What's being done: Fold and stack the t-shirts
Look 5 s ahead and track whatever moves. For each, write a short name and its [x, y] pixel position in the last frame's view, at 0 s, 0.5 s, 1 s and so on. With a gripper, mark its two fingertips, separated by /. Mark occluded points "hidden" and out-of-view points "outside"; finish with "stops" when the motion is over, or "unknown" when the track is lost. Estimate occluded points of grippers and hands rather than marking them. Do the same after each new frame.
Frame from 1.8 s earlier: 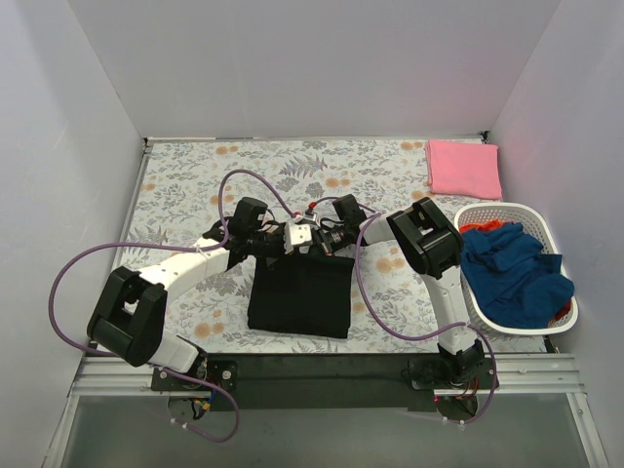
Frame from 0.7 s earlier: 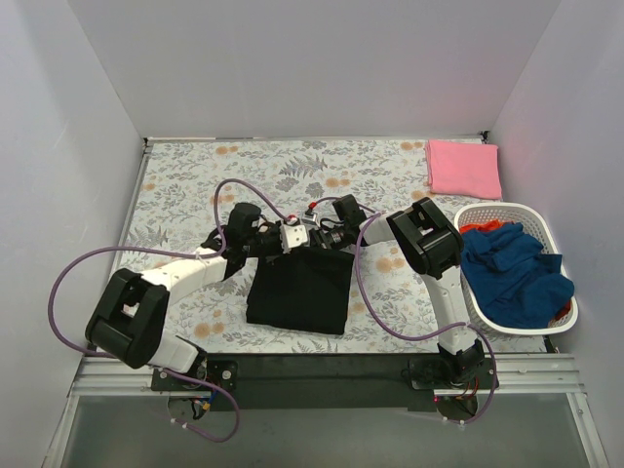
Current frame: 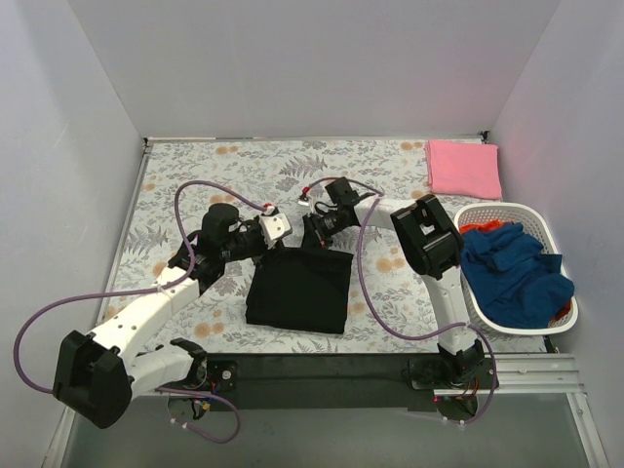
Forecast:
folded black t-shirt: [299, 289] [299, 289] [299, 289] [303, 278] [307, 263] [309, 256] stops
robot's left gripper: [284, 237]/[290, 250] [271, 229]/[281, 240] [260, 236]/[269, 245] [264, 243]/[267, 245] [270, 223]/[273, 224] [271, 200]/[287, 198] [284, 230]/[298, 217] [283, 230]/[295, 218] [283, 269]/[295, 252] [293, 279]/[304, 266] [287, 292]/[299, 276]
robot's right gripper: [297, 258]/[298, 258] [314, 218]/[320, 213] [336, 255]/[344, 247] [345, 259]/[345, 258] [347, 227]/[349, 225] [335, 196]/[349, 189] [322, 225]/[332, 231] [325, 221]/[336, 226] [324, 250]/[335, 259] [309, 265]/[319, 269] [322, 277]/[331, 286]

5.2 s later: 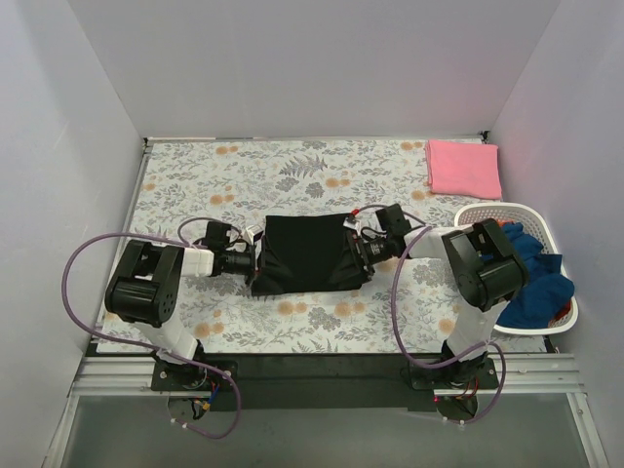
folded black t-shirt: [311, 253] [311, 253] [311, 253] [311, 253] [311, 253] [311, 253] [311, 251] [311, 245] [311, 245] [311, 245] [330, 218]
robot's left gripper: [284, 290]/[293, 274] [291, 224]/[301, 213] [282, 223]/[290, 208] [305, 205]/[322, 219] [337, 275]/[340, 296] [349, 274]/[350, 293] [355, 280]/[355, 282] [356, 259]/[357, 261] [357, 258]/[357, 260] [357, 257]/[358, 259] [334, 231]/[345, 253]
robot's right gripper: [329, 279]/[338, 285] [326, 219]/[336, 221] [335, 216]/[343, 222] [359, 187]/[377, 185] [379, 206]/[401, 209] [376, 221]/[397, 230] [376, 229]/[395, 243] [354, 237]/[369, 253] [338, 233]/[348, 246] [339, 236]/[341, 238] [344, 203]/[344, 203]

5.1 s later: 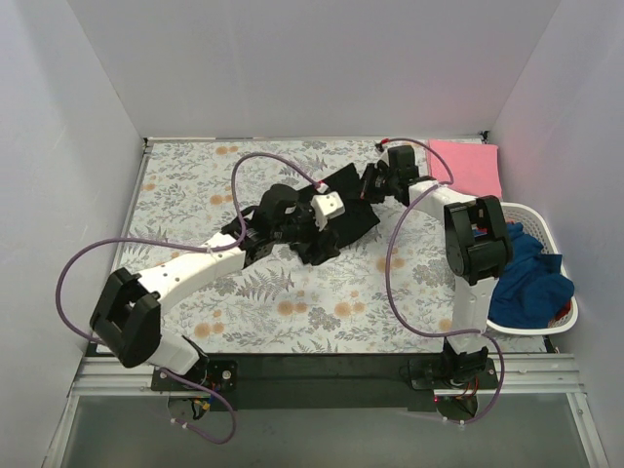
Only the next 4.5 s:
folded black t-shirt: [333, 213] [368, 187] [403, 162] [416, 148] [429, 147] [436, 150] [444, 155] [455, 169] stops
robot's left gripper: [330, 230]/[341, 253] [295, 254]/[311, 278] [284, 263]/[302, 286] [282, 263]/[300, 288] [282, 263]/[300, 288] [282, 264]/[300, 288] [282, 264]/[300, 289] [279, 267]/[298, 291] [269, 236]/[293, 245] [243, 233]/[268, 230]
robot's right gripper: [349, 197]/[349, 197] [387, 166]/[387, 166] [416, 141]/[416, 141] [424, 129]/[424, 129] [441, 126]/[441, 126] [447, 132]/[447, 132] [455, 132]/[455, 132] [459, 143]/[488, 137] [453, 136]/[483, 125] [408, 226]/[431, 219]

